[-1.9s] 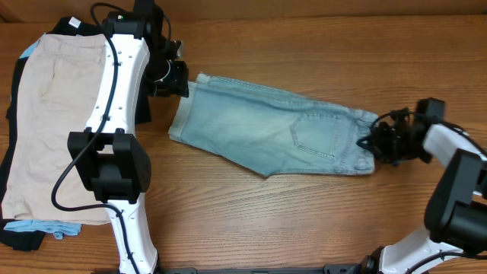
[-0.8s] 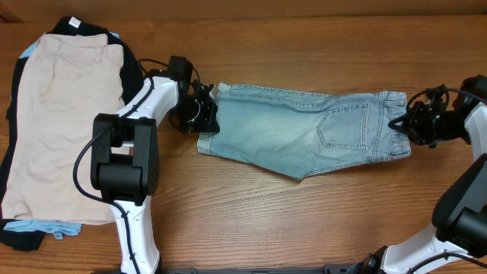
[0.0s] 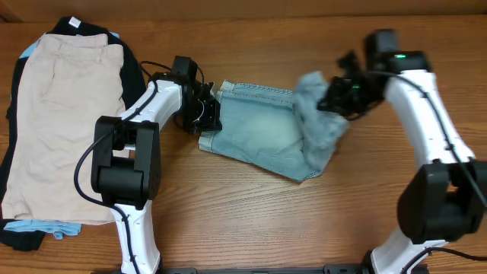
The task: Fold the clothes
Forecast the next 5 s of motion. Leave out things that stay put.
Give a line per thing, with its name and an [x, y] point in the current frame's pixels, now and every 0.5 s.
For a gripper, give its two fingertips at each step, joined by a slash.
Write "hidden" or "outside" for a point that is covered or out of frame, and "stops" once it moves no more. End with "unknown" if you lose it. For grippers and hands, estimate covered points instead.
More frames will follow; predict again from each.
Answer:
light blue denim shorts: [275, 129] [265, 129] [255, 130] [245, 131] [271, 118] [349, 70] [384, 48] [389, 46] stops
robot's left gripper: [221, 127]/[221, 127] [221, 127]/[221, 127] [179, 122]/[200, 116] [135, 82]/[161, 73] [140, 80]/[167, 71] [149, 72]/[176, 66] [159, 62]/[185, 57] [158, 59]/[189, 53] stops
robot's right gripper: [318, 107]/[320, 107] [249, 101]/[252, 102] [235, 102]/[259, 107] [250, 149]/[274, 150] [278, 146]/[303, 151] [366, 84]/[384, 96] [400, 59]/[421, 74] [405, 57]/[431, 75] [427, 44]/[463, 66] [424, 103]/[468, 122] [386, 103]/[431, 111]

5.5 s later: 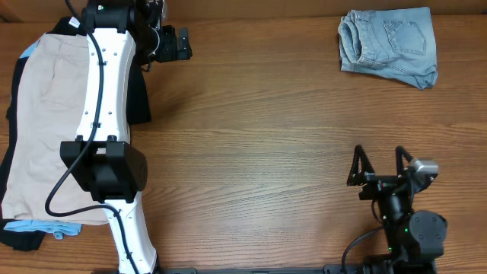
robot's left gripper: [155, 59]/[190, 53] [155, 59]/[190, 53] [155, 59]/[190, 53] [154, 60]/[191, 54] [97, 82]/[150, 87] [119, 144]/[165, 151] [139, 158]/[179, 165] stops
robot's right gripper: [357, 147]/[395, 149] [350, 153]/[386, 152] [343, 156]/[378, 153] stops

